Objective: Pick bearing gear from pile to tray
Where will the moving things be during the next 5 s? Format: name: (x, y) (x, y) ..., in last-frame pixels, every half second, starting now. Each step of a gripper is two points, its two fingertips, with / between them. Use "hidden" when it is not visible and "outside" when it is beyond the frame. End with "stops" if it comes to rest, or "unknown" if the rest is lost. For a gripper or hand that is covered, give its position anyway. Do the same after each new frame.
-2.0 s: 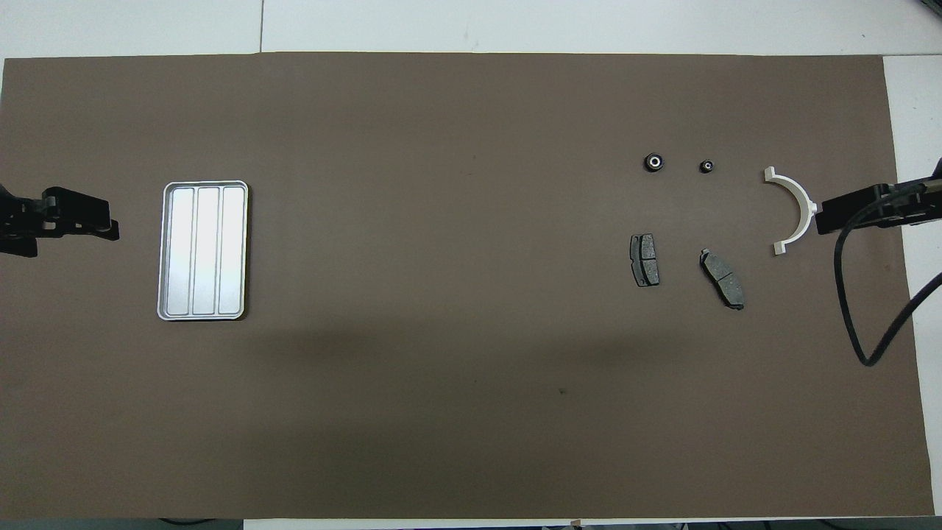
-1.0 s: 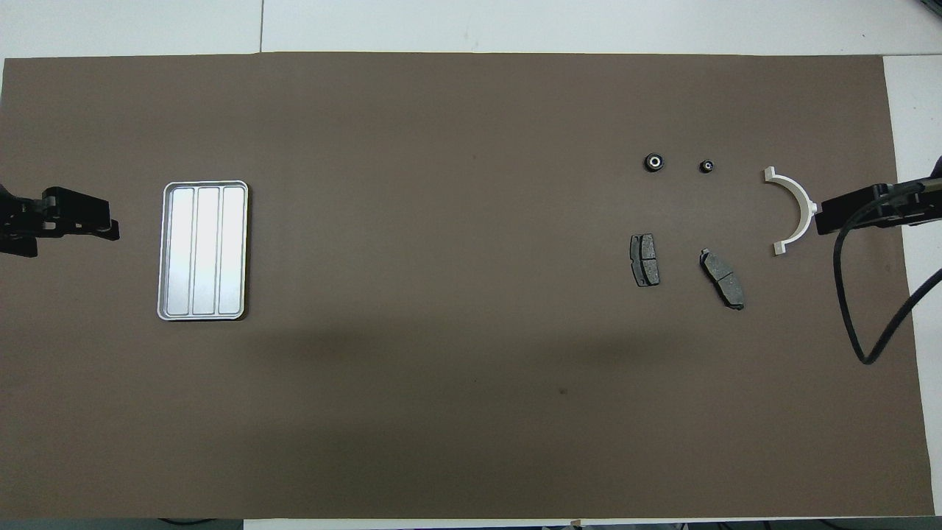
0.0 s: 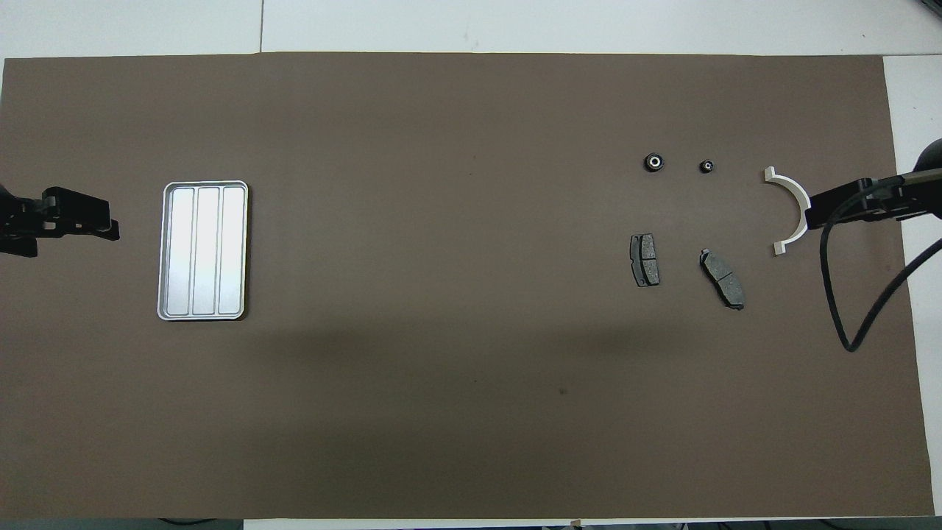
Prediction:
robot's right gripper: (896, 211)/(813, 219) (808, 172)/(738, 180) (735, 165)/(678, 170) (700, 154)/(647, 155) (680, 151)/(634, 151) (674, 153)/(630, 152) (675, 162)/(630, 162) (667, 163)/(632, 163) (669, 161)/(637, 161) stops

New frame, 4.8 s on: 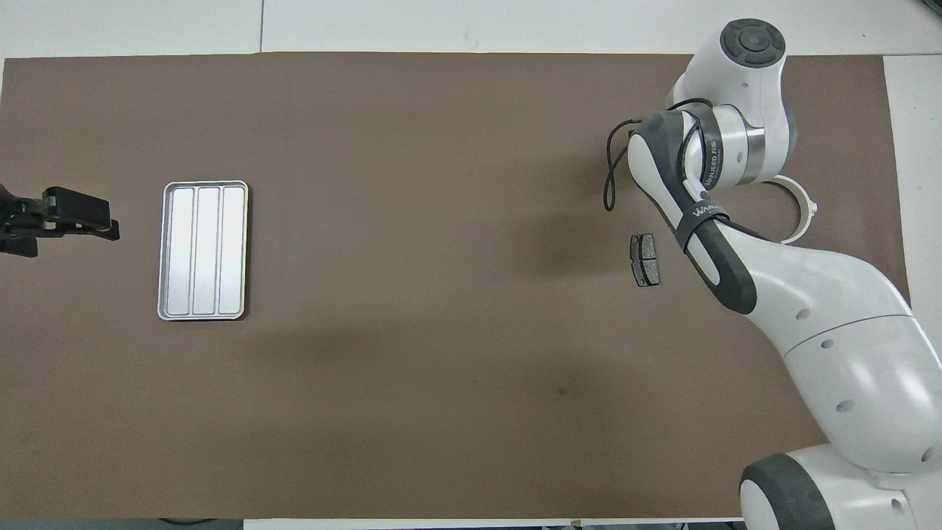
robot's left gripper: (109, 230)/(31, 247) (109, 230)/(31, 247) (109, 230)/(31, 247) (109, 230)/(31, 247) (109, 230)/(31, 247) (109, 230)/(31, 247) (109, 230)/(31, 247) (109, 230)/(31, 247) (111, 231)/(33, 248) (200, 218)/(131, 247) (366, 203)/(313, 232)
robot's right gripper: (662, 160)/(644, 160) (663, 166)/(644, 166) (571, 182)/(552, 177) (461, 223)/(446, 211) (409, 254)/(396, 240) (411, 253)/(398, 240) (432, 254)/(404, 224) (569, 177)/(516, 155) (697, 144)/(641, 140) (733, 150)/(680, 150) (732, 156)/(684, 156)

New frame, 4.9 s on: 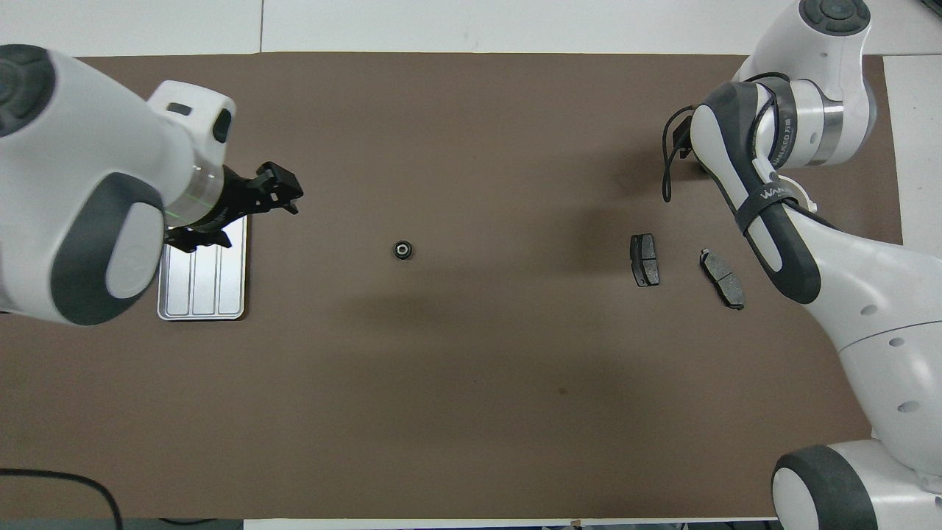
larger black bearing gear: (402, 250) (402, 250) (402, 250) (402, 250) (402, 250) (402, 250) (399, 251) (369, 247) (276, 244) (202, 265) (192, 279)
robot's left gripper: (354, 203)/(300, 233) (412, 205)/(369, 233) (416, 225)/(374, 252) (417, 231)/(379, 257) (418, 230)/(380, 256) (415, 232)/(382, 256) (407, 240)/(392, 251) (374, 228)/(357, 239) (246, 239)/(226, 249) (195, 256)/(176, 262) (200, 269)/(181, 274)
robot's right gripper: (732, 156)/(684, 155) (731, 162)/(684, 162) (729, 163)/(683, 162) (720, 164)/(689, 164) (709, 164)/(696, 165) (709, 164)/(696, 165) (709, 174)/(696, 175) (688, 174)/(674, 173) (621, 181)/(607, 177) (479, 219)/(467, 211) (405, 245)/(396, 235)

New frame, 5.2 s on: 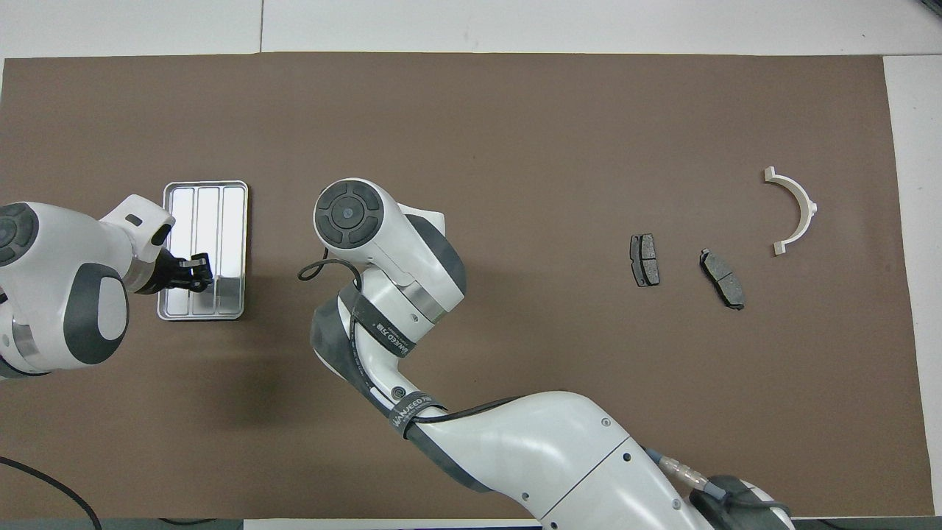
smaller black bearing gear: hidden hidden hidden hidden hidden (395, 252) (395, 252) (395, 252) (395, 252) (363, 248) (233, 227)
robot's left gripper: (205, 275)/(187, 280) (209, 279)/(191, 284) (211, 281)/(193, 285) (219, 270)/(174, 282) (255, 234)/(205, 254) (386, 201)/(341, 230) (407, 225)/(368, 250) (412, 230)/(373, 254) (407, 237)/(384, 252) (381, 238)/(370, 245) (233, 219)/(220, 224)
robot's right gripper: (398, 253)/(389, 243) (400, 254)/(391, 244) (400, 254)/(391, 244) (411, 259)/(386, 231) (471, 210)/(426, 171) (627, 147)/(560, 126) (766, 126)/(696, 112) (856, 125)/(778, 125) (896, 190)/(814, 193) (909, 212)/(827, 216) (898, 214)/(818, 218)

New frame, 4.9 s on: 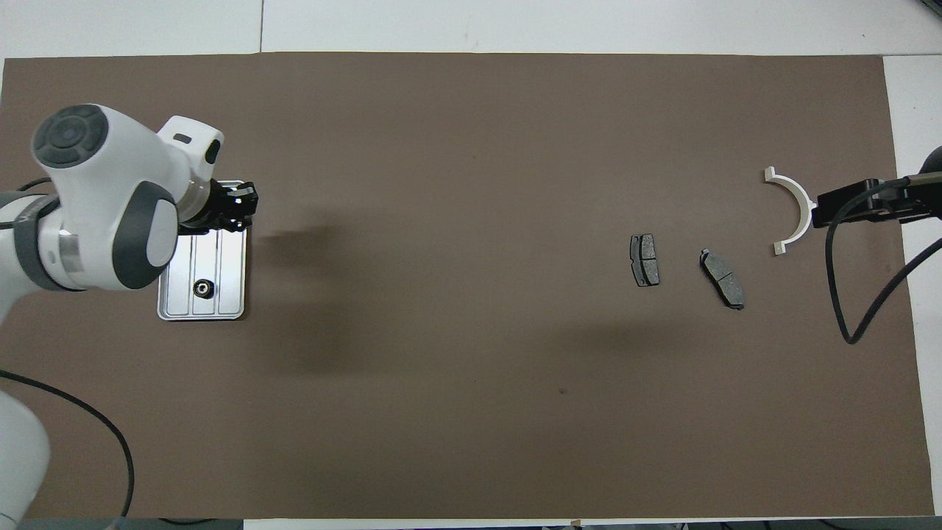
smaller black bearing gear: (235, 227) (210, 234) stops
robot's left gripper: (245, 218)/(233, 224) (214, 227)/(202, 231) (207, 228)/(194, 232) (209, 229)/(197, 233) (213, 231)/(197, 237) (209, 216)/(158, 234) (143, 228)/(78, 250) (111, 241)/(39, 266) (106, 246)/(34, 271) (112, 241)/(39, 263) (114, 239)/(41, 260)

